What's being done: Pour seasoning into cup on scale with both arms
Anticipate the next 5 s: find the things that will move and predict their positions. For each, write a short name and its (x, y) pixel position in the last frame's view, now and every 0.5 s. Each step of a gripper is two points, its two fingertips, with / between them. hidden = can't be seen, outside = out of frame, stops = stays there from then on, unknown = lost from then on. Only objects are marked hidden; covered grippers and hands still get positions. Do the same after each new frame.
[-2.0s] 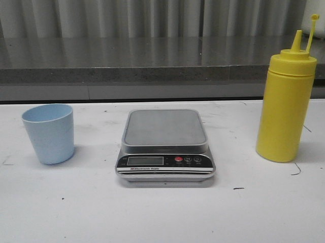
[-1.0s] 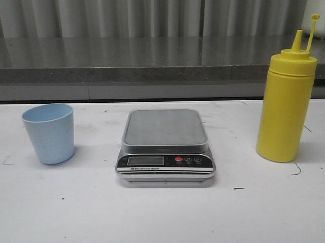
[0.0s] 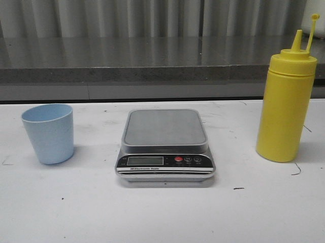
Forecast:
light blue cup: (50, 133) (50, 133) (50, 133) (53, 132) (90, 121) (135, 109) (162, 102) stops
robot's left gripper: outside outside (8, 109)/(36, 110) (35, 128)/(43, 129) (88, 76)/(90, 76) (144, 86)/(145, 86) (147, 98)/(159, 99) (117, 61)/(134, 64) outside/(21, 45) outside outside

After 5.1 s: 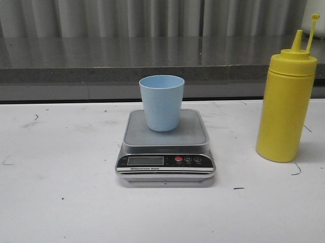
yellow squeeze bottle: (286, 103) (286, 103) (286, 103) (286, 103) (286, 103) (288, 103) (288, 91) (278, 61) (260, 35) (250, 42) (237, 40)
robot's right gripper: outside outside outside outside (299, 126)/outside (280, 131)/(321, 132) (279, 127)/(310, 127) (270, 100)/(297, 88) (260, 71)/(274, 50) (274, 84)/(267, 58) (259, 72)/(245, 47)

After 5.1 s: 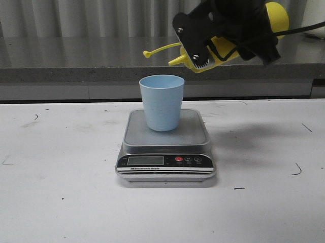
yellow squeeze bottle: (233, 38) (238, 35) (235, 38) (264, 44) (291, 50) (270, 73) (266, 93) stops
robot's right gripper: (260, 67)/(246, 42) (264, 66)/(252, 40) (247, 74)/(260, 47) (280, 37)/(310, 20) (281, 86)/(306, 80) (256, 100)/(277, 95) (256, 122)/(277, 118) (254, 121)/(279, 115) (282, 133)/(315, 132) (314, 147)/outside outside

